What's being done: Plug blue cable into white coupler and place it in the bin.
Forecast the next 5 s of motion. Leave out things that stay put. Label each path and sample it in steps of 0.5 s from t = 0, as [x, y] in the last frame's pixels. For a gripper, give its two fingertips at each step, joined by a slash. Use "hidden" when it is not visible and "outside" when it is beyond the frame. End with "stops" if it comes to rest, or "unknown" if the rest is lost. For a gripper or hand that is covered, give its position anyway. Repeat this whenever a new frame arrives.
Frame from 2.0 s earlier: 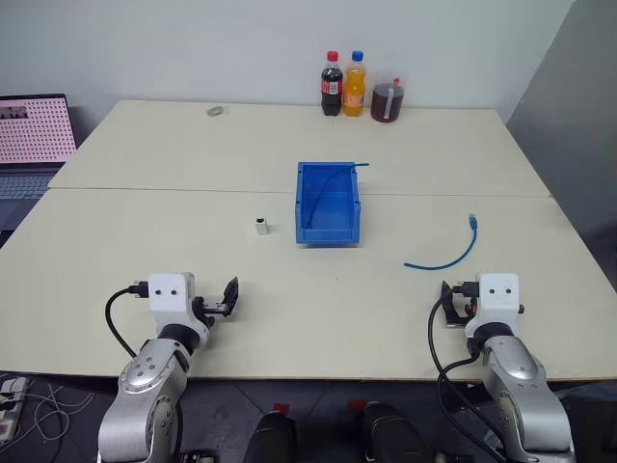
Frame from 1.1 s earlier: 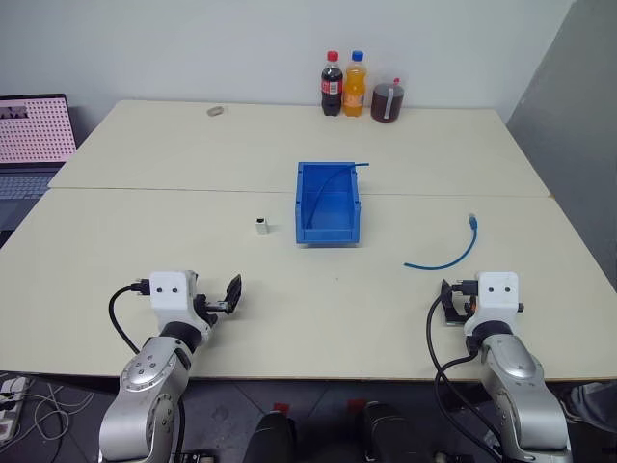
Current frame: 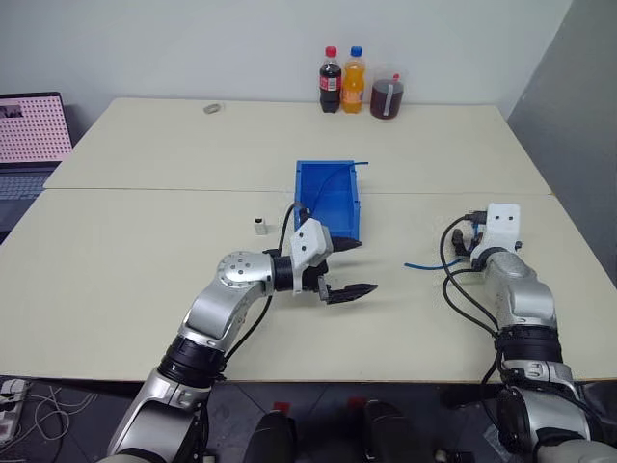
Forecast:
blue network cable: [455, 259] [455, 262] [397, 276] [357, 293] [354, 302] [352, 304] [358, 304] [358, 308] [354, 264] [379, 231] [399, 216]
left gripper: [362, 243]/[378, 286] [360, 247]/[374, 289] [279, 283]/[304, 317] [227, 310]/[262, 335] [227, 293]/[261, 320] [274, 281]/[286, 320] [295, 281]/[294, 313] [293, 291]/[293, 297] [297, 273]/[299, 280] [318, 263]/[321, 268] [327, 259]/[328, 265]
right gripper: [456, 230]/[499, 231] [469, 232]/[477, 232] [379, 256]/[382, 253] [315, 282]/[317, 275] [315, 299]/[323, 275] [341, 312]/[356, 273] [366, 297]/[389, 268] [366, 296]/[389, 268] [355, 291]/[375, 268] [335, 281]/[348, 262] [319, 262]/[325, 250]

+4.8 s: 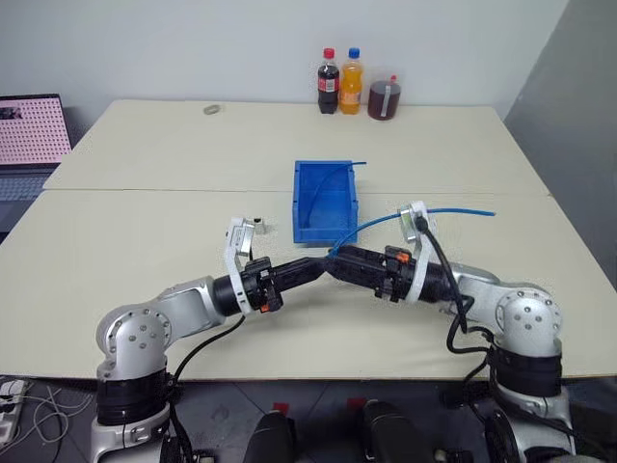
blue network cable: [397, 215] [401, 218] [403, 217] [405, 213] [422, 211] [431, 210] [434, 214] [438, 215] [427, 217] [413, 220] [398, 231]
white coupler: [259, 226] [259, 226] [259, 226] [259, 226] [259, 226] [265, 225] [267, 225] [267, 225] [286, 250] [309, 281] [322, 293]
left gripper: [328, 258]/[329, 264] [325, 260]/[326, 267] [330, 262]/[333, 267] [323, 265]/[332, 274] [255, 257]/[286, 266] [224, 243]/[268, 245] [241, 230]/[284, 230] [256, 226]/[278, 226] [282, 249]/[294, 254] [311, 277]/[318, 290] [325, 288]/[330, 305]
right gripper: [323, 264]/[329, 251] [312, 258]/[319, 250] [319, 254]/[323, 249] [327, 248]/[329, 244] [346, 241]/[348, 237] [355, 236]/[356, 233] [356, 240]/[358, 237] [360, 240]/[362, 237] [351, 249]/[353, 244] [338, 259]/[341, 254] [329, 273]/[332, 267]

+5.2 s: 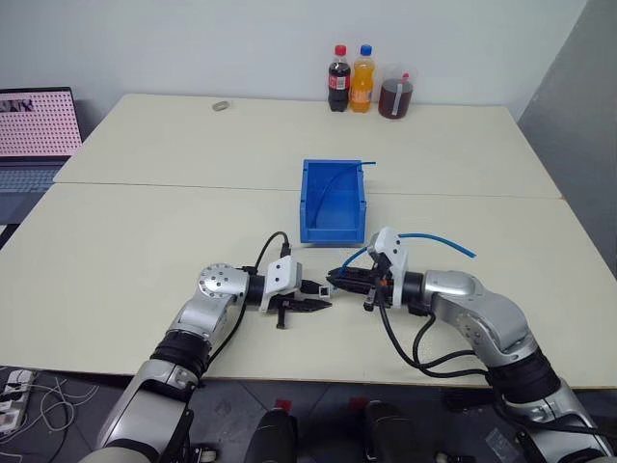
blue network cable: [391, 237] [385, 233] [380, 235] [377, 239] [363, 245] [364, 237] [376, 211] [375, 229] [372, 235] [367, 240] [364, 243]
right gripper: [326, 279]/[329, 273] [320, 278]/[323, 272] [318, 282]/[320, 275] [316, 287]/[317, 281] [302, 294]/[303, 288] [301, 288]/[303, 281] [311, 264]/[312, 258] [315, 281]/[317, 274] [314, 286]/[315, 279] [310, 291]/[310, 283] [309, 294]/[309, 286]

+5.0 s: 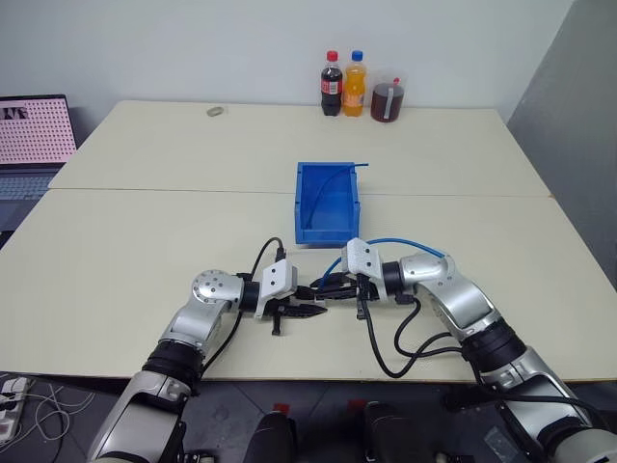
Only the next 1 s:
blue network cable: [364, 243] [364, 240] [392, 161]
white coupler: [319, 300] [318, 300] [316, 231]
left gripper: [323, 294]/[328, 310] [322, 294]/[327, 311] [294, 239]/[316, 279]
right gripper: [309, 294]/[309, 286] [308, 291]/[308, 283] [317, 206]/[319, 202]

